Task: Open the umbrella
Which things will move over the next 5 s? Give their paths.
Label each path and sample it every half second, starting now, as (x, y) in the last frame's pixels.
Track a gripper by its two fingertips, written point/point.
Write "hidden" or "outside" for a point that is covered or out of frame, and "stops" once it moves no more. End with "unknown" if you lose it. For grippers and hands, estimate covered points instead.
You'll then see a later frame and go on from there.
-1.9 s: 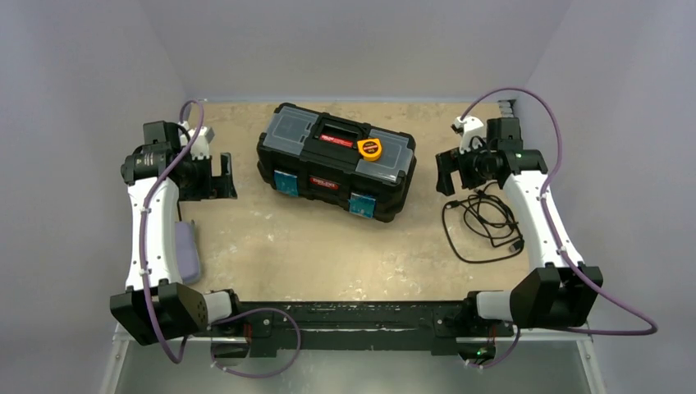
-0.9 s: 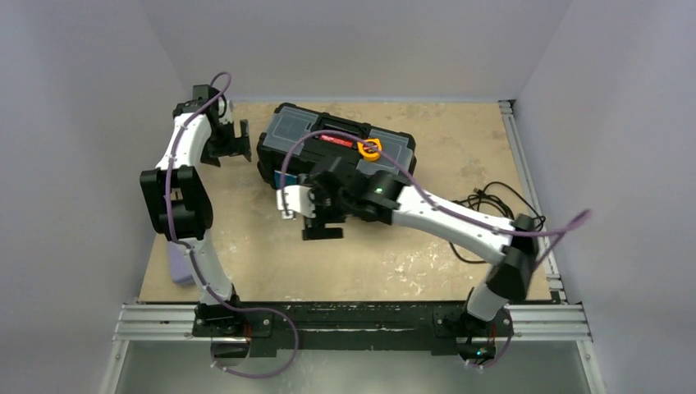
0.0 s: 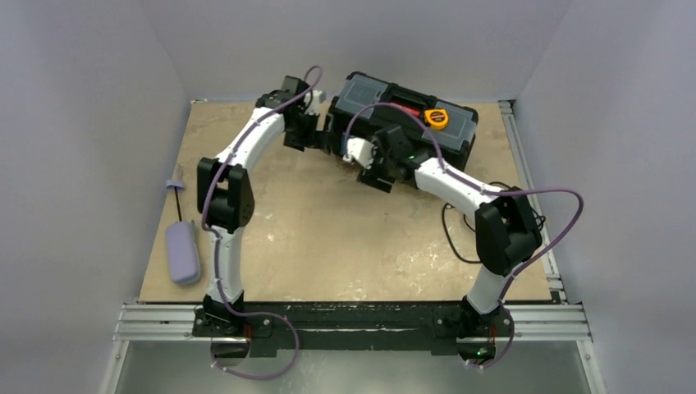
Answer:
black toolbox: (402, 130) (435, 107) stops
yellow tape measure: (436, 118) (472, 86) stops
lavender umbrella case: (183, 253) (183, 253) (183, 253) (191, 248) (218, 229) (256, 201) (252, 203) (261, 208) (299, 211) (311, 212) (313, 211)
lavender folding umbrella: (181, 232) (181, 232) (181, 232) (185, 228) (211, 225) (261, 215) (265, 192) (249, 192) (290, 192) (301, 193) (301, 194)
robot's left gripper: (305, 150)/(329, 152) (329, 143)/(353, 150) (186, 218)/(221, 207) (158, 257)/(192, 245) (232, 229)/(257, 220) (241, 188)/(268, 194) (231, 203)/(256, 208) (251, 207)/(273, 214) (301, 217)/(318, 217) (260, 195)/(281, 200) (253, 201)/(272, 223)
robot's right gripper: (378, 180)/(385, 158) (430, 153)/(444, 134) (429, 154)/(447, 132) (397, 159)/(416, 135) (399, 165)/(418, 141) (372, 179)/(385, 152) (359, 194)/(369, 169) (364, 196)/(378, 173) (362, 192)/(379, 171) (327, 212)/(345, 195) (302, 223)/(316, 209)

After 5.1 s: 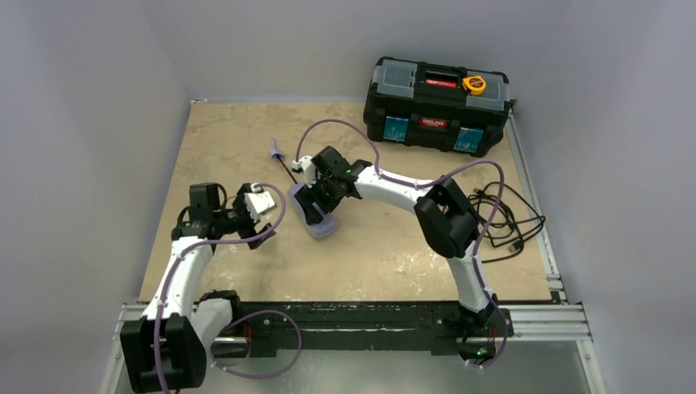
lavender umbrella case: (313, 211) (334, 217) (355, 224) (369, 232) (378, 237) (383, 238) (384, 239) (383, 239) (382, 239) (373, 240) (368, 234)
lavender folding umbrella: (301, 194) (319, 202) (336, 211) (348, 221) (354, 226) (358, 227) (359, 227) (359, 227) (359, 226) (360, 220) (357, 214)
robot's left gripper: (262, 207)/(274, 232) (297, 199)/(297, 215) (331, 211)/(332, 226) (330, 232)/(334, 241) (342, 226)/(345, 233) (349, 230)/(350, 235) (345, 233)/(348, 239) (350, 234)/(351, 236) (350, 239)/(350, 239) (356, 242)/(356, 242) (336, 216)/(343, 227)
robot's right gripper: (310, 220)/(322, 208) (346, 225)/(354, 211) (363, 236)/(366, 221) (378, 245)/(379, 230) (387, 251)/(386, 235) (392, 253)/(392, 237) (393, 253)/(392, 237) (393, 253)/(393, 238) (391, 252)/(393, 238) (373, 252)/(382, 247) (366, 245)/(376, 240)

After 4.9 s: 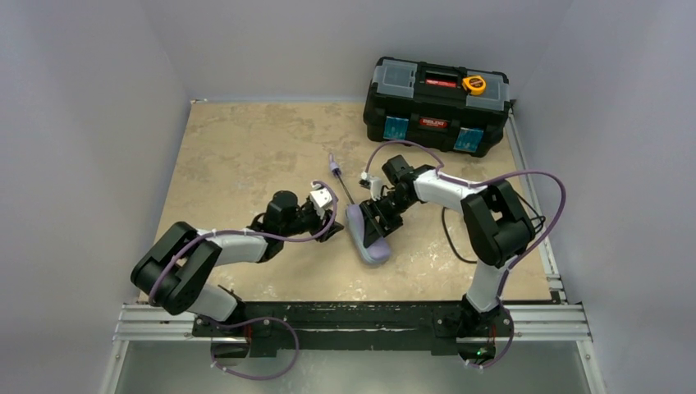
lavender umbrella case: (368, 234) (370, 233) (374, 232) (373, 232) (370, 231) (372, 231) (375, 231) (377, 232) (370, 228) (349, 211) (344, 203)
lavender folding umbrella: (357, 214) (358, 213) (361, 212) (361, 212) (358, 211) (360, 211) (363, 211) (364, 212) (362, 209) (342, 191) (343, 183)
robot's left gripper: (336, 216)/(343, 226) (342, 218)/(348, 230) (352, 220)/(353, 221) (359, 239)/(359, 239) (347, 225)/(351, 232) (350, 222)/(353, 225) (355, 223)/(355, 223) (362, 235)/(362, 235) (365, 252)/(365, 252) (342, 240)/(342, 240) (332, 232)/(332, 232)
robot's right gripper: (366, 245)/(376, 240) (369, 243)/(379, 237) (372, 244)/(382, 238) (370, 243)/(381, 238) (368, 242)/(378, 236) (368, 243)/(379, 236) (373, 243)/(383, 235) (373, 242)/(384, 236) (369, 240)/(381, 238) (346, 212)/(360, 208) (338, 194)/(343, 189)

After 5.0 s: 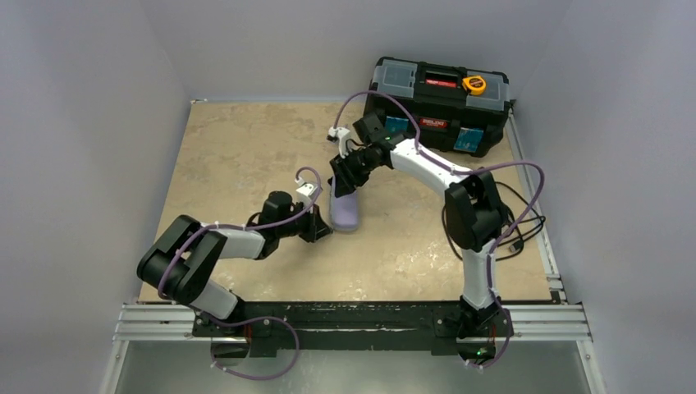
lavender folding umbrella: (344, 183) (358, 181) (359, 180) (362, 180) (362, 180) (362, 180) (359, 180) (350, 182) stops
robot's left gripper: (331, 230)/(331, 230) (326, 220)/(326, 220) (326, 222)/(326, 222) (326, 219)/(326, 219) (330, 225)/(330, 225) (345, 227)/(345, 227) (340, 216)/(354, 228) (299, 192)/(312, 196) (327, 202)/(334, 202) (351, 208)/(357, 210) (302, 178)/(314, 181)
robot's right gripper: (335, 196)/(340, 191) (325, 201)/(327, 199) (332, 187)/(339, 177) (343, 197)/(352, 185) (342, 195)/(350, 186) (341, 195)/(350, 188) (334, 194)/(346, 184) (346, 192)/(364, 183) (353, 195)/(372, 189) (358, 192)/(378, 190) (330, 197)/(357, 190)

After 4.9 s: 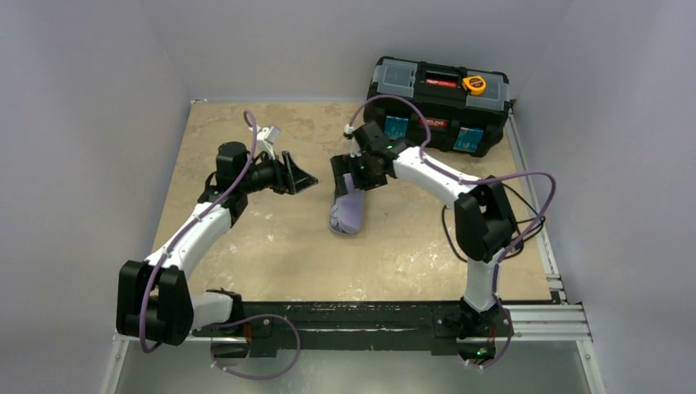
lavender umbrella case: (348, 205) (351, 206) (349, 214) (347, 220) (347, 223) (351, 226) (353, 227) (354, 227) (360, 226) (391, 210) (428, 196)
lavender folding umbrella: (351, 187) (350, 190) (334, 198) (325, 205) (323, 213) (327, 220) (329, 222) (330, 222) (333, 219) (320, 177) (291, 167)
robot's left gripper: (306, 178)/(317, 180) (294, 178)/(307, 181) (302, 192)/(313, 192) (325, 211)/(338, 213) (322, 207)/(321, 231) (335, 227)/(325, 243) (345, 228)/(335, 243) (347, 234)/(335, 247) (347, 233)/(345, 236) (341, 177)/(340, 183) (310, 158)/(311, 164)
robot's right gripper: (337, 195)/(363, 189) (347, 196)/(371, 190) (361, 198)/(368, 196) (362, 210)/(362, 210) (355, 207)/(355, 207) (352, 208)/(352, 208) (353, 209)/(353, 209) (353, 209)/(353, 209) (360, 211)/(360, 211) (398, 195)/(398, 195) (427, 171)/(438, 155)

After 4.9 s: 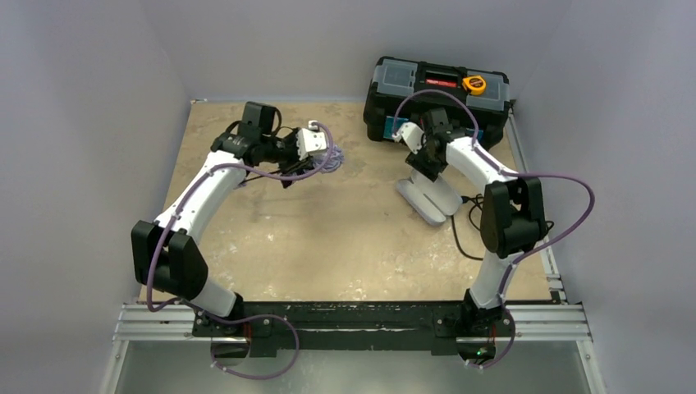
lavender folding umbrella: (291, 169) (289, 153) (303, 90) (320, 88) (333, 111) (347, 160) (347, 166) (341, 174) (334, 173) (345, 154) (375, 169)
robot's left gripper: (312, 159)/(313, 165) (302, 129)/(306, 133) (301, 58)/(305, 60) (316, 55)/(320, 57) (283, 80)/(296, 89) (292, 133)/(295, 171) (317, 141)/(309, 177) (303, 152)/(299, 164) (269, 151)/(267, 163) (264, 129)/(264, 142) (309, 132)/(308, 144)
robot's right gripper: (430, 175)/(439, 162) (399, 143)/(421, 122) (346, 102)/(364, 81) (295, 115)/(304, 103) (326, 124)/(326, 124) (349, 180)/(349, 180) (343, 186)/(343, 186) (363, 192)/(365, 186) (417, 210)/(418, 208) (403, 177)/(414, 152) (340, 179)/(350, 151)

